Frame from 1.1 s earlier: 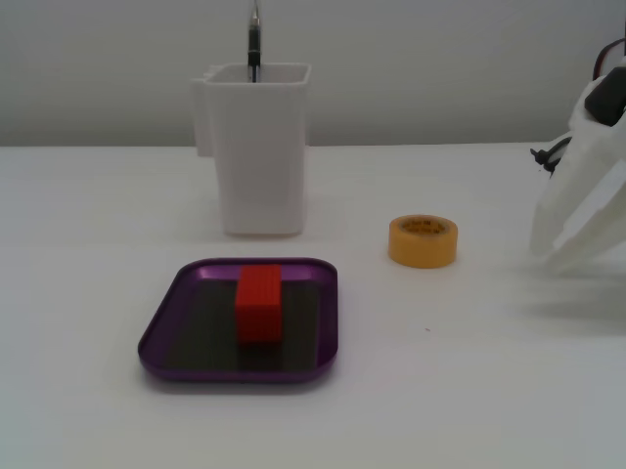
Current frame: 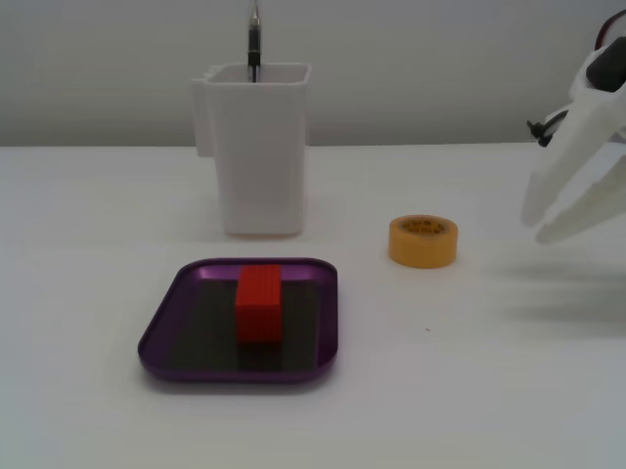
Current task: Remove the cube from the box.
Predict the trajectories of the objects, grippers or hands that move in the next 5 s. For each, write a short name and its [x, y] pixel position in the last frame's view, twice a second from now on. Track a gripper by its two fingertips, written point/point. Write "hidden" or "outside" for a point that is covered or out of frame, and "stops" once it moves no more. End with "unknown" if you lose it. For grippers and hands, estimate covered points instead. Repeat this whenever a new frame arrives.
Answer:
red cube: [258, 303] [258, 303] [258, 303] [267, 302] [278, 300] [294, 266] [334, 104] [456, 168] [504, 263] [500, 289] [493, 290]
white robot gripper: [527, 224]/[540, 239] [488, 63]/[521, 120] [374, 145]/[446, 181] [319, 215]/[393, 237] [283, 266]/[349, 281] [261, 274]/[321, 285] [297, 111]/[358, 127] [416, 180]/[483, 186] [465, 270]/[533, 269] [462, 284]/[526, 292] [480, 235]/[544, 253]

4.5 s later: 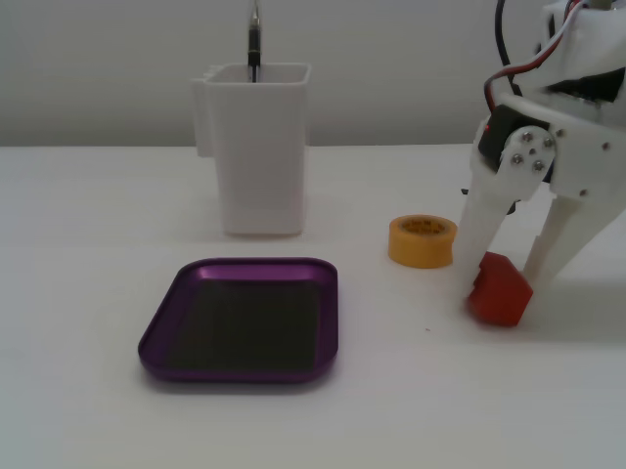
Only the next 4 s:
red cube: [500, 289] [493, 290] [485, 291] [478, 292] stops
white robot gripper: [462, 284]/[526, 292] [480, 235]/[544, 253] [499, 186]/[561, 215] [517, 137]/[579, 176] [537, 197]/[577, 225] [557, 258]/[575, 274] [561, 270]/[575, 284] stops

